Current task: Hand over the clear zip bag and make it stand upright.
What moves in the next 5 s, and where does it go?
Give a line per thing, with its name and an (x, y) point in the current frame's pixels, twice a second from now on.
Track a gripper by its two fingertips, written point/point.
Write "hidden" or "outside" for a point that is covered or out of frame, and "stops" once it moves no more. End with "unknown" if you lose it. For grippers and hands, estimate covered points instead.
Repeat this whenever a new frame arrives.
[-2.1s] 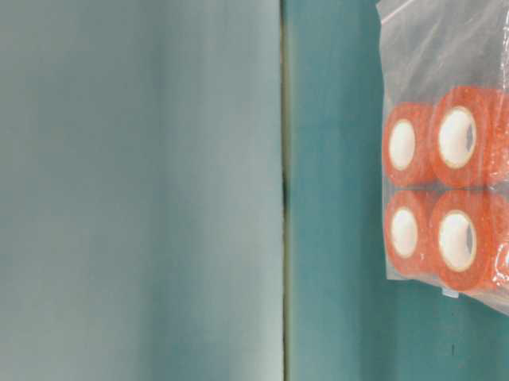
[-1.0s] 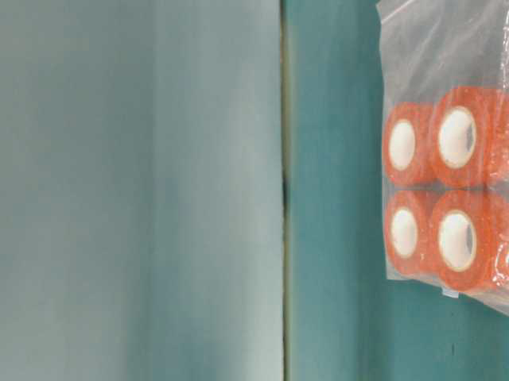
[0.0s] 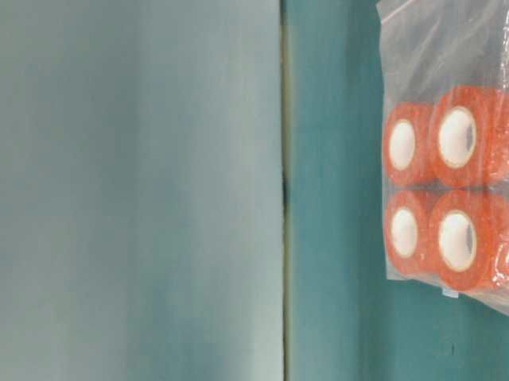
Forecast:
clear zip bag with orange tape rolls: (448, 147) (448, 147) (448, 147) (448, 147) (448, 147) (448, 147) (440, 149) (362, 168) (296, 160) (281, 146) (279, 125)
left gripper: outside (398, 20)/(390, 0) (401, 41)/(393, 0) (409, 56)/(400, 0) (424, 49)/(422, 0) (441, 28)/(439, 15) (386, 58)/(388, 53) (261, 114)/(262, 110) (172, 163)/(171, 158) (162, 156)/(161, 154) (173, 138)/(171, 138)

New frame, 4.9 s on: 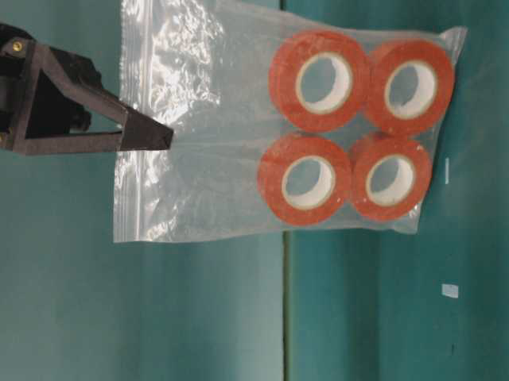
clear zip bag with orange tape rolls: (278, 125) (282, 128) (283, 156) (284, 155) (279, 153) (277, 161) (280, 166) (285, 165) (270, 161) (274, 155) (274, 156)
left gripper: (172, 138)/(170, 137) (175, 139)/(173, 139) (170, 149)/(169, 149) (173, 149)/(171, 149) (172, 150)/(171, 150) (171, 156)/(169, 156) (173, 160)/(172, 160) (179, 161)/(177, 161) (170, 167)/(169, 167) (182, 158)/(181, 158) (183, 157)/(182, 157)

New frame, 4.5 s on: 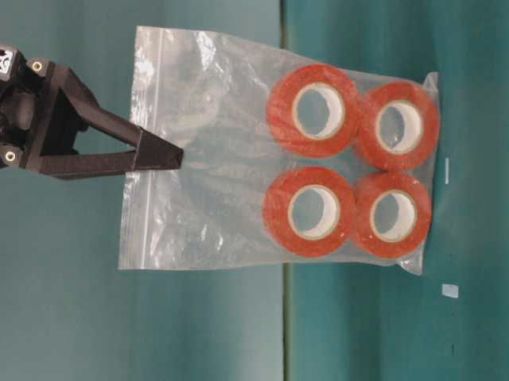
clear zip bag with orange tape rolls: (274, 155) (274, 156) (274, 157) (277, 158) (282, 160) (288, 162) stops
left gripper: (182, 158)/(181, 158) (183, 157)/(182, 157) (184, 156)/(183, 156) (189, 156)/(187, 156) (195, 156)/(194, 156) (202, 157)/(201, 157) (205, 159)/(203, 159) (203, 163)/(202, 163) stops
right gripper: outside outside outside outside outside (237, 378)/(224, 348) (289, 333)/(270, 318) (364, 269)/(331, 277) (396, 221)/(360, 242) (398, 195)/(365, 219) (394, 182)/(364, 205)

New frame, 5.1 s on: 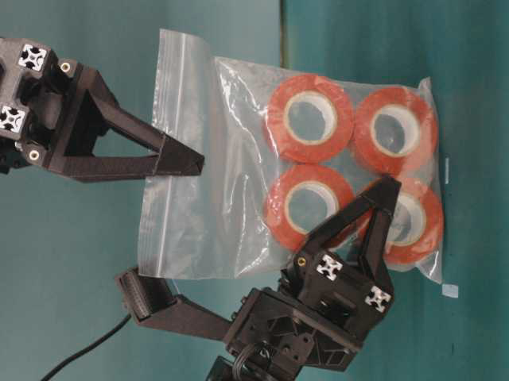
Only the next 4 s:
left gripper: (203, 164)/(201, 164) (200, 167)/(193, 163) (188, 167)/(177, 160) (141, 159)/(130, 150) (97, 129)/(87, 123) (77, 84)/(71, 82) (52, 55)/(54, 52) (52, 48)/(55, 47) (57, 46)/(59, 46)
right gripper: (394, 179)/(364, 202) (395, 180)/(373, 198) (397, 180)/(379, 194) (397, 182)/(380, 194) (397, 183)/(380, 195) (397, 182)/(380, 194) (401, 182)/(385, 194) stops

